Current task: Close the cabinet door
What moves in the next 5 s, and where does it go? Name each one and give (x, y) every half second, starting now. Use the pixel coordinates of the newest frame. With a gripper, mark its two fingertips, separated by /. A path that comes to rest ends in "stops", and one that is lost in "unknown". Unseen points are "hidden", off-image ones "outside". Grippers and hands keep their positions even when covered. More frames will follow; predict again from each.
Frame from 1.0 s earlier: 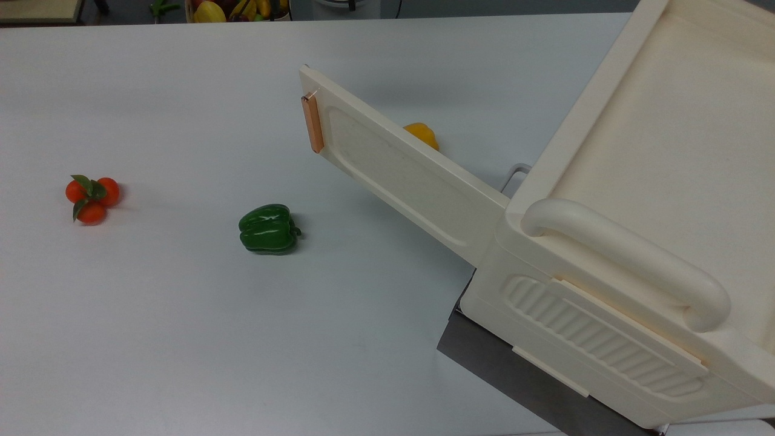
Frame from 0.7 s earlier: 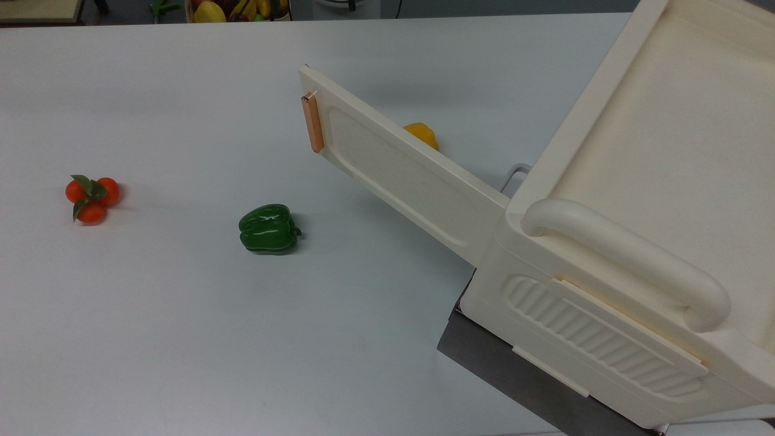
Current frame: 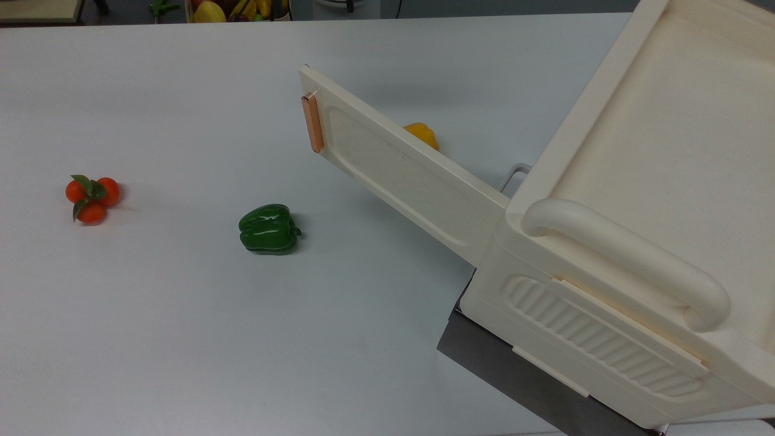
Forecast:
cream cabinet door with copper handle: (402, 170) (402, 170) (402, 170) (402, 170) (406, 168) (428, 153) (466, 140) (515, 138) (551, 148) (559, 154) (559, 154)
gripper: (279, 11)/(347, 9) (326, 25)/(329, 24) (268, 68)/(269, 68) (236, 142)/(236, 142) (299, 169)/(299, 169) (359, 158)/(360, 158) (427, 137)/(428, 137) (507, 116)/(508, 116) (575, 101)/(576, 101) (576, 105)/(577, 105) (468, 85)/(483, 82)

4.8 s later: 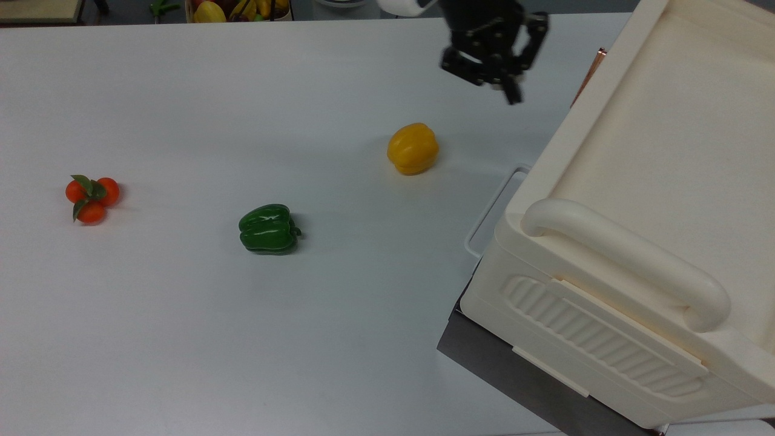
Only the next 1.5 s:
gripper: (515, 100)/(519, 99) (387, 39)/(436, 32) outside (278, 11)/(350, 9)

